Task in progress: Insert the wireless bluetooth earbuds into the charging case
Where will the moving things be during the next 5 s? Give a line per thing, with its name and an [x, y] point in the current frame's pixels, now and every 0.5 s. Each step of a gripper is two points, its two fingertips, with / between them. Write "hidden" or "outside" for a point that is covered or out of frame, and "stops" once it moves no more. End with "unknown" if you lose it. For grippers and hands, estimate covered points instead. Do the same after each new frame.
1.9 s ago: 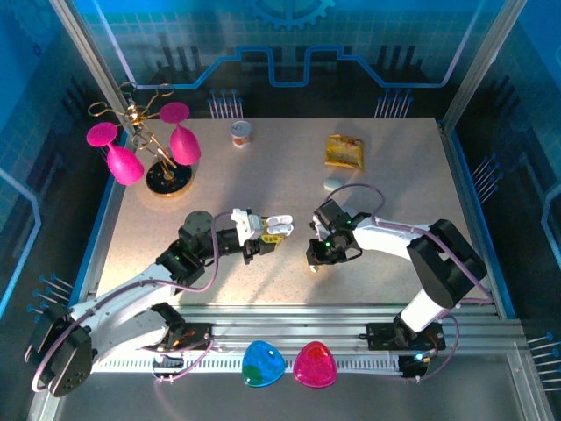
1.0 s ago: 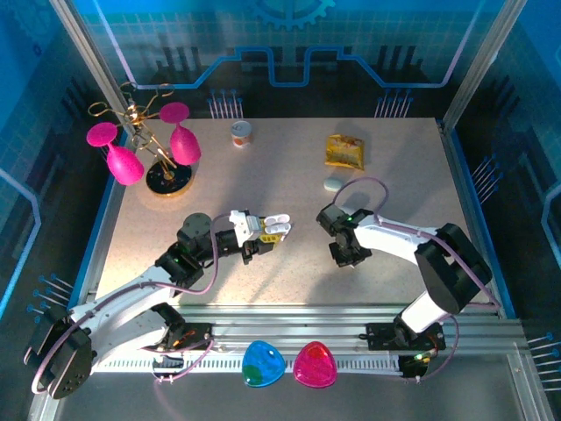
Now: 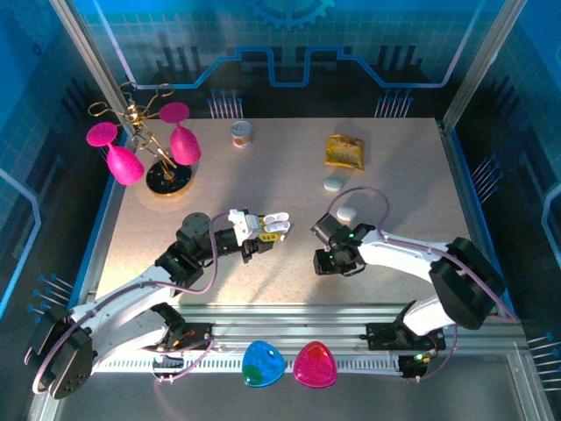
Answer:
white charging case: [277, 223] [278, 223] [278, 221] [281, 218] [283, 217] [283, 215] [282, 213] [281, 210] stops
robot's left gripper: [278, 225]/[281, 233] [279, 224]/[281, 232] [279, 223]/[282, 232] [283, 219]/[286, 227] [285, 219]/[288, 225] [285, 219]/[288, 225] [285, 216]/[288, 221] [285, 213]/[288, 218] stops
robot's right gripper: [321, 268]/[331, 267] [325, 267]/[333, 267] [328, 266]/[332, 266] [327, 242]/[331, 242] [307, 207]/[310, 205] [292, 201]/[295, 199] [292, 201]/[295, 199] [294, 202]/[297, 201] [291, 208]/[296, 204] [296, 202]/[309, 196] [298, 204]/[307, 201]

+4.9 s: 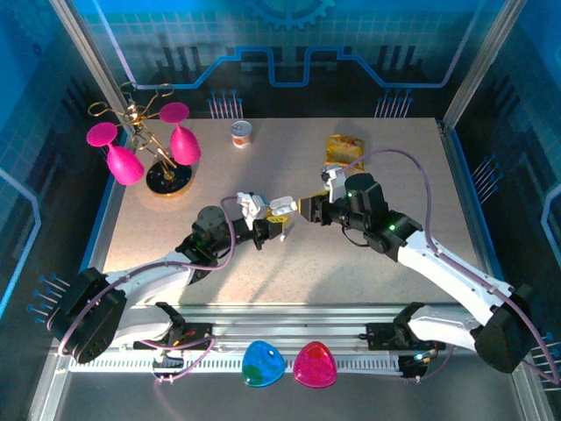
white charging case: [282, 208] [282, 208] [281, 208] [278, 207] [270, 204] [259, 202] [260, 205] stops
white earbud: [291, 208] [289, 209] [287, 209] [283, 208] [276, 205] [266, 203] [266, 206] stops
robot's left gripper: [285, 211]/[288, 216] [284, 211]/[287, 216] [284, 211]/[287, 216] [284, 211]/[288, 217] [271, 207]/[275, 212] [263, 204]/[267, 210] [263, 208]/[267, 213] stops
robot's right gripper: [301, 202]/[310, 198] [294, 208]/[305, 203] [293, 207]/[305, 202] [288, 210]/[300, 204] [306, 203]/[321, 200] [286, 220]/[299, 220] [267, 226]/[278, 225] [272, 237]/[283, 236] [275, 243]/[286, 240] [272, 244]/[281, 239] [278, 247]/[284, 244]

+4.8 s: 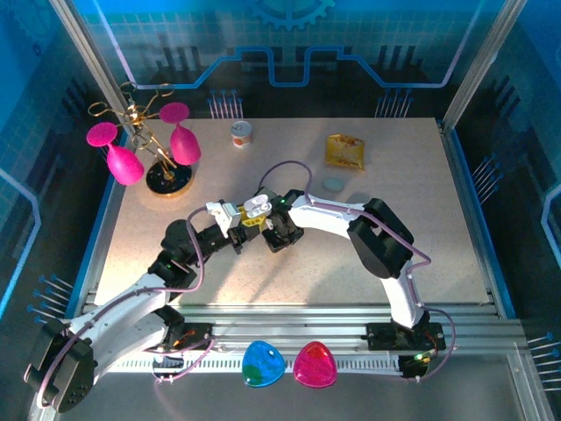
robot's right gripper: [277, 247]/[284, 243] [277, 246]/[283, 243] [279, 245]/[282, 243] [295, 227]/[299, 226] [292, 195]/[294, 194] [260, 206]/[262, 203] [250, 208]/[252, 205] [254, 207]/[256, 204] [253, 209]/[256, 205] stops

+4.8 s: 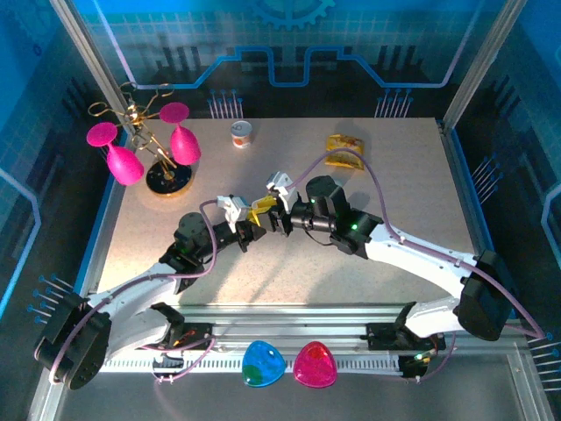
white charging case: [261, 206] [262, 206] [263, 205] [263, 205] [263, 205] [265, 208] [269, 212] [273, 214] [278, 212] [278, 221] [280, 224]
robot's left gripper: [267, 211]/[271, 216] [267, 210]/[271, 215] [267, 209]/[271, 214] [267, 209]/[271, 214] [267, 208]/[271, 214] [271, 214]/[274, 221] [268, 214]/[271, 221] [275, 212]/[278, 218] [278, 214]/[283, 216] [272, 223]/[282, 224] [253, 209]/[278, 213]
robot's right gripper: [255, 212]/[258, 207] [260, 209]/[268, 200] [261, 212]/[280, 192] [264, 209]/[284, 193] [269, 202]/[288, 188] [267, 184]/[285, 177] [270, 203]/[288, 196] [283, 217]/[297, 201] [290, 224]/[305, 204] [295, 225]/[313, 205] [308, 214]/[332, 196]

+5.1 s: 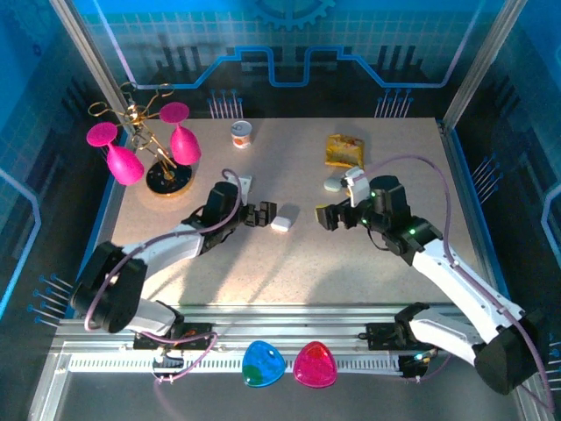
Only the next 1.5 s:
robot's left gripper: [246, 200]/[273, 206] [194, 196]/[226, 200] [178, 198]/[208, 197] [182, 195]/[211, 195]
robot's right gripper: [319, 207]/[346, 193] [354, 202]/[385, 196] [362, 201]/[391, 197] [363, 198]/[392, 195]

